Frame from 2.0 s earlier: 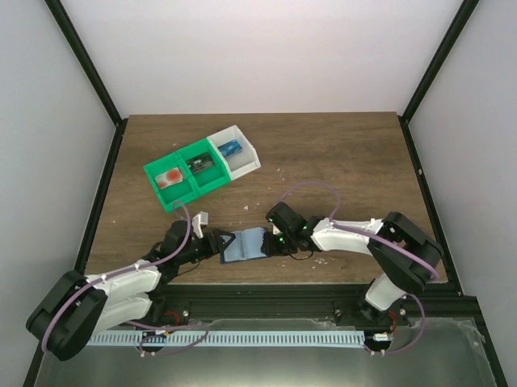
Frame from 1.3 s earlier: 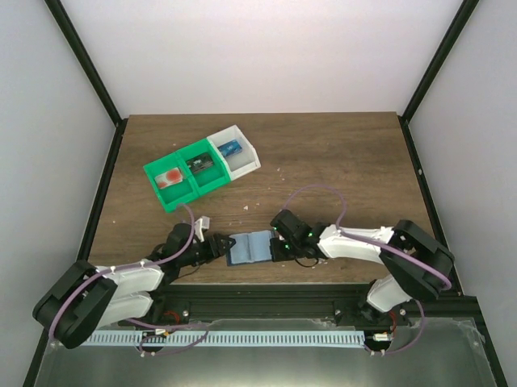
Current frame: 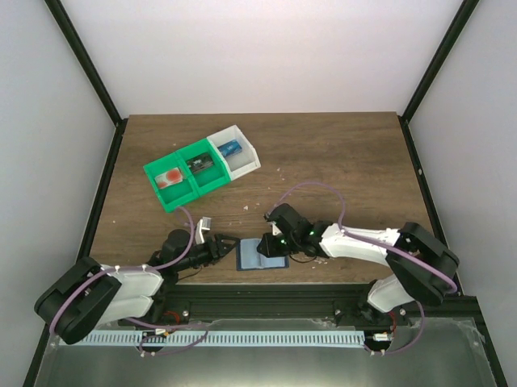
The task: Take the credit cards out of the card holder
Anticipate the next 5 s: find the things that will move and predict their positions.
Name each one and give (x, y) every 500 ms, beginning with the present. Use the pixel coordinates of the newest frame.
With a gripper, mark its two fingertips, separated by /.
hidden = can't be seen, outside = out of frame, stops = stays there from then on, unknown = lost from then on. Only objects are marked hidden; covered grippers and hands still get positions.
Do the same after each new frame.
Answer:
robot's left gripper: (234, 245)/(240, 240) (235, 245)/(240, 240) (235, 248)/(241, 242) (238, 250)/(244, 244) (240, 252)/(246, 246) (244, 253)/(250, 247) (244, 249)/(250, 244) (241, 245)/(247, 239) (244, 252)/(250, 247) stops

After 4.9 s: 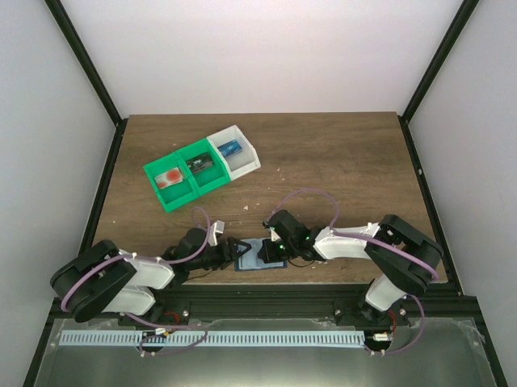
blue card holder: (261, 254) (261, 254) (261, 254) (263, 255) (264, 255) (265, 255) (266, 255) (257, 256) (250, 258) stops
robot's left gripper: (243, 252)/(251, 246) (248, 252)/(256, 246) (252, 251)/(258, 244) (254, 250)/(259, 244) (256, 252)/(261, 246) (264, 249)/(270, 244) (262, 247)/(269, 242) (239, 241)/(251, 235) (238, 253)/(250, 247) stops
robot's right gripper: (259, 256)/(259, 256) (258, 256)/(259, 256) (258, 256)/(259, 256) (261, 253)/(265, 253) (267, 247)/(276, 246) (280, 246)/(290, 247) (282, 247)/(292, 248) (271, 250)/(280, 250) (266, 255)/(275, 255) stops

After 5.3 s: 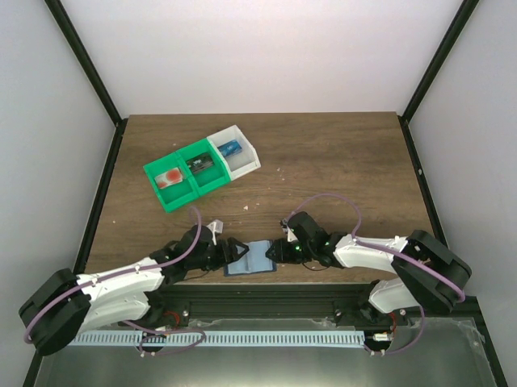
robot's left gripper: (235, 255)/(248, 249) (233, 257)/(247, 251) (231, 258)/(245, 251) (235, 257)/(248, 251) (239, 255)/(252, 249) (242, 256)/(255, 250) (237, 255)/(250, 249) (243, 256)/(256, 250) (248, 255)/(261, 249) (254, 254)/(265, 247) (258, 253)/(268, 246)

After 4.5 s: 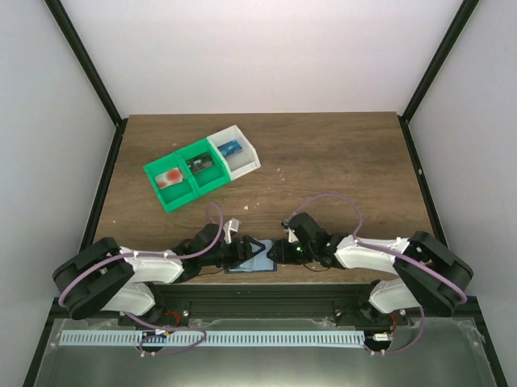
robot's left gripper: (254, 254)/(265, 247) (258, 253)/(268, 246) (267, 245)/(276, 239) (244, 231)/(255, 225) (221, 241)/(231, 232) (220, 247)/(229, 237) (220, 248)/(229, 239) (225, 244)/(232, 236) (230, 244)/(237, 236) (232, 245)/(239, 237) (235, 246)/(243, 238)
robot's right gripper: (267, 256)/(276, 256) (270, 255)/(279, 256) (271, 254)/(281, 254) (266, 255)/(276, 255) (245, 255)/(256, 253) (240, 255)/(253, 252) (247, 249)/(253, 247) (252, 248)/(254, 248) stops

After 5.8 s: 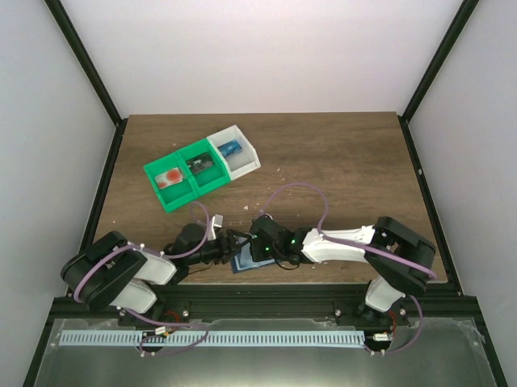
robot's left gripper: (245, 246)/(252, 237) (248, 241)/(255, 233) (264, 237)/(270, 229) (244, 235)/(251, 226) (226, 242)/(234, 232) (228, 242)/(235, 232) (232, 245)/(239, 235) (236, 241)/(244, 231) (242, 242)/(249, 232) (252, 241)/(258, 232) (256, 240)/(264, 231)
robot's right gripper: (251, 249)/(254, 248) (251, 244)/(260, 243) (264, 241)/(275, 239) (255, 247)/(266, 245) (243, 247)/(254, 244) (249, 246)/(250, 246) (249, 248)/(249, 248) (249, 249)/(249, 249) (247, 248)/(252, 247) (255, 244)/(264, 243) (266, 240)/(276, 238)

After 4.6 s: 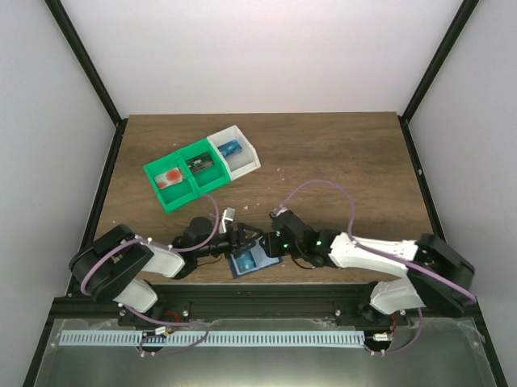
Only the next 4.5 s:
blue credit card: (244, 258) (244, 258) (244, 258) (245, 257) (247, 257) (248, 256) (249, 255) (252, 252) (260, 246) (258, 226)
robot's left gripper: (257, 241)/(263, 232) (254, 239)/(262, 231) (235, 252)/(244, 243) (227, 250)/(237, 240) (237, 243)/(246, 234) (239, 250)/(248, 240) (240, 248)/(250, 239) (238, 248)/(249, 239) (238, 248)/(248, 239) (241, 239)/(247, 231)
robot's right gripper: (260, 241)/(271, 240) (263, 241)/(272, 239) (250, 258)/(255, 256) (253, 255)/(256, 254) (254, 254)/(257, 253) (256, 254)/(258, 254) (259, 253)/(259, 253) (262, 251)/(262, 251) (268, 246)/(268, 246) (268, 228)/(268, 228)

